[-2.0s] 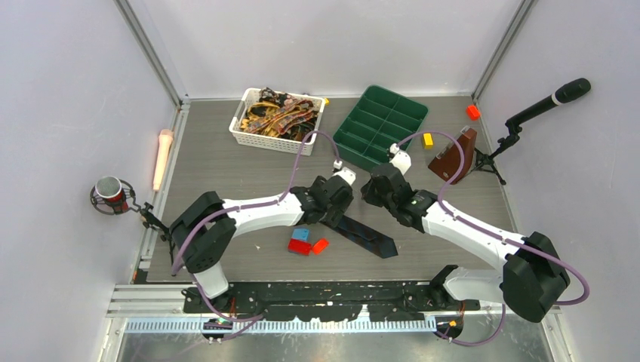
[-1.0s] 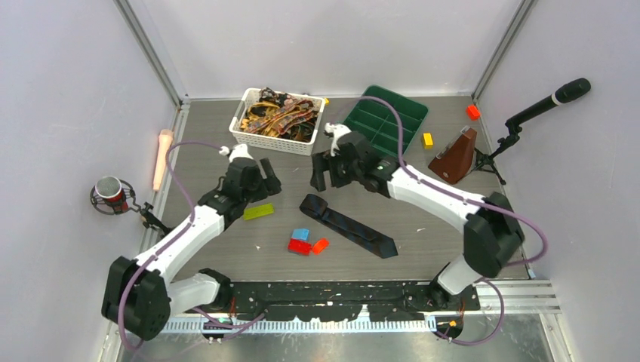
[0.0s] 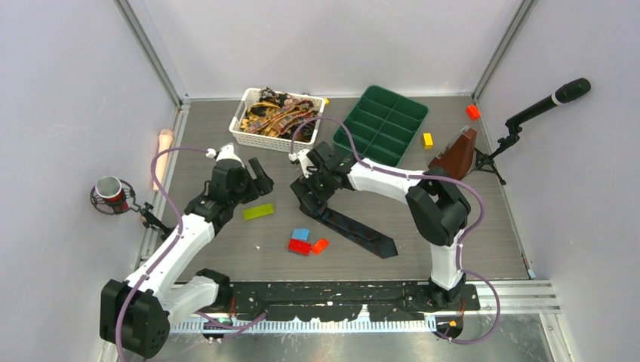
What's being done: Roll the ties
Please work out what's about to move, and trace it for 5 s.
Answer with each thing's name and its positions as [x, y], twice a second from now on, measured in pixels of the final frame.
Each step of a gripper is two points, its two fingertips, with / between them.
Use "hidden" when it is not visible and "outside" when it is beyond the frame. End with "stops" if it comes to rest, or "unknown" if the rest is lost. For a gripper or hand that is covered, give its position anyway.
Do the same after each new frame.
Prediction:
robot's left gripper: [250, 189]/[271, 181] [251, 192]/[272, 183] [250, 193]/[271, 184] [251, 193]/[272, 184] [260, 187]/[283, 180] [279, 184]/[300, 180] [285, 184]/[305, 182] [285, 187]/[304, 185] [285, 187]/[304, 185] [287, 191]/[306, 189] [293, 193]/[310, 191]
robot's right gripper: [304, 210]/[321, 194] [305, 216]/[321, 200] [311, 211]/[316, 205] [307, 216]/[319, 201] [301, 199]/[324, 184] [321, 205]/[336, 206] [324, 198]/[327, 199] [331, 193]/[334, 193] [324, 197]/[327, 197] [321, 202]/[323, 202] [327, 191]/[332, 191]

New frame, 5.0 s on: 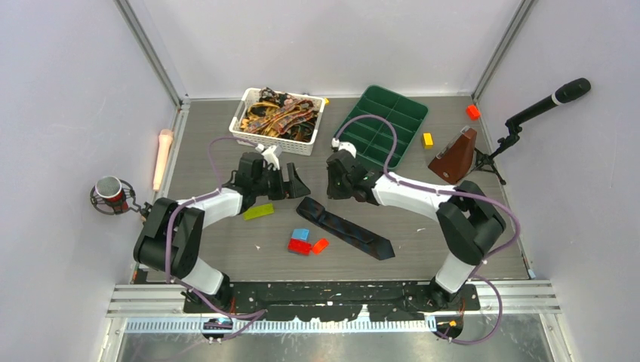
robot's left gripper: [292, 193]/[310, 191] [296, 194]/[311, 193] [296, 197]/[312, 195] [297, 200]/[313, 199] [301, 206]/[317, 205] [302, 209]/[317, 209] [304, 209]/[316, 209] [303, 207]/[320, 207] [305, 205]/[320, 204] [307, 205]/[319, 206] [301, 201]/[314, 204]
robot's right gripper: [328, 192]/[332, 192] [319, 202]/[321, 202] [321, 210]/[323, 210] [323, 211]/[324, 211] [323, 211]/[324, 211] [323, 211]/[324, 211] [324, 212]/[325, 212] [324, 213]/[326, 213] [324, 213]/[326, 213] [325, 212]/[329, 212] [333, 200]/[339, 200]

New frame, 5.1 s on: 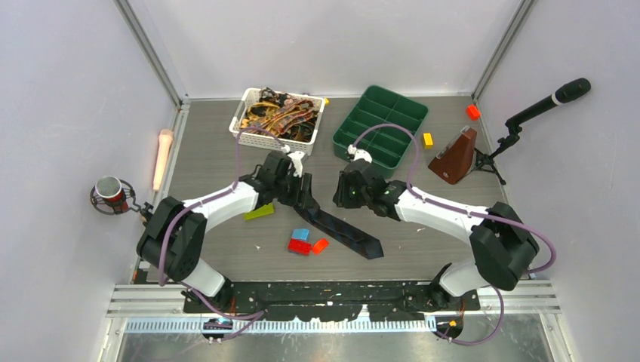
dark navy tie: [340, 229] [334, 225] [329, 223] stops
robot's left gripper: [300, 200]/[313, 203] [294, 195]/[308, 200] [289, 191]/[302, 198] [292, 194]/[303, 202] [296, 196]/[306, 205] [297, 197]/[311, 209] [302, 200]/[318, 212] [309, 205]/[326, 217] [315, 208]/[332, 219] [315, 207]/[332, 217] [312, 198]/[331, 207]
robot's right gripper: [334, 199]/[340, 199] [341, 199]/[346, 199] [354, 193]/[359, 193] [364, 192]/[369, 193] [368, 193]/[372, 194] [368, 194]/[372, 195] [368, 194]/[371, 195] [367, 195]/[371, 195] [366, 194]/[370, 195] [366, 194]/[370, 195] [356, 197]/[361, 198]

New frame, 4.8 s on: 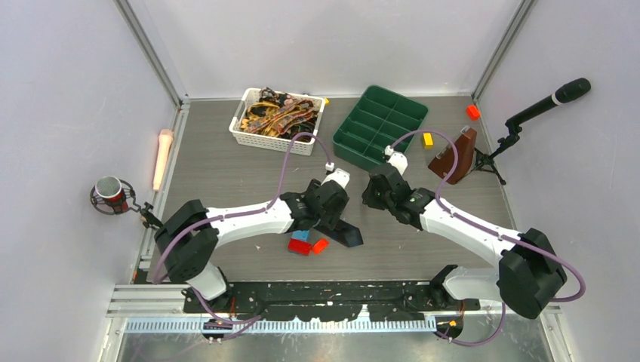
robot's left gripper: [315, 205]/[332, 215] [293, 191]/[313, 196] [285, 195]/[302, 195] [289, 193]/[307, 193] [290, 198]/[309, 198] [294, 202]/[312, 203] [300, 207]/[315, 208] [304, 208]/[314, 209] [305, 207]/[316, 209] [299, 200]/[311, 205] [296, 194]/[307, 201]
robot's right gripper: [364, 195]/[368, 196] [336, 202]/[339, 202] [317, 213]/[318, 213] [316, 214]/[317, 214] [318, 216]/[318, 216] [320, 217]/[320, 217] [321, 217]/[321, 217] [321, 217]/[322, 217] [327, 203]/[333, 203] [340, 196]/[347, 197] [345, 196]/[352, 196]

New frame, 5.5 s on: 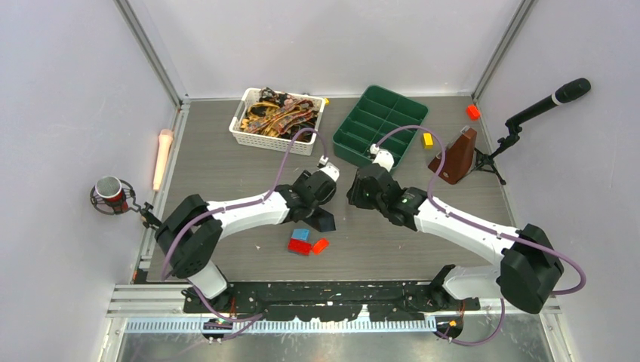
robot's left gripper: [296, 193]/[307, 201] [296, 194]/[309, 205] [302, 196]/[318, 211] [309, 200]/[326, 214] [318, 206]/[336, 221] [320, 207]/[339, 220] [305, 181]/[327, 189] [291, 189]/[312, 190] [299, 197]/[318, 197] [303, 205]/[320, 205] [307, 212]/[324, 211]
robot's right gripper: [349, 194]/[356, 195] [351, 193]/[359, 194] [352, 192]/[361, 194] [361, 192]/[370, 194] [365, 193]/[373, 195] [365, 193]/[374, 195] [356, 195]/[364, 196] [326, 210]/[328, 210] stops

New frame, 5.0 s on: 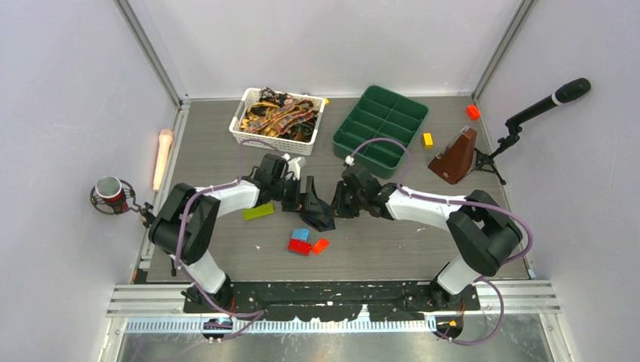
dark navy tie: [317, 214] [319, 215] [319, 211] [312, 201] [305, 195] [302, 192] [301, 184] [300, 165] [295, 164] [295, 167] [299, 171]
green compartment tray: [380, 129] [380, 129] [380, 129] [380, 130] [380, 131] [380, 131] [377, 153] [364, 189] [346, 200] [337, 205] [338, 205]
small orange brick: [320, 246] [320, 246] [320, 246] [320, 246] [320, 246] [320, 246] [320, 246] [320, 246] [309, 272] [299, 291] [294, 298]
robot's left gripper: [307, 212]/[323, 211] [313, 213]/[326, 213] [315, 213]/[325, 212] [306, 194]/[318, 195] [297, 190]/[311, 191] [295, 189]/[308, 191] [293, 179]/[307, 181] [290, 160]/[304, 163] [282, 161]/[295, 165] [287, 163]/[299, 167] [292, 166]/[303, 170]
robot's right gripper: [328, 214]/[329, 214] [328, 214]/[330, 214] [337, 206]/[341, 206] [369, 147]/[374, 149] [369, 147]/[377, 151] [364, 152]/[372, 155] [377, 179]/[378, 179] [374, 217]/[375, 217] [362, 223]/[363, 222] [373, 190]/[389, 180] [372, 206]/[393, 212]

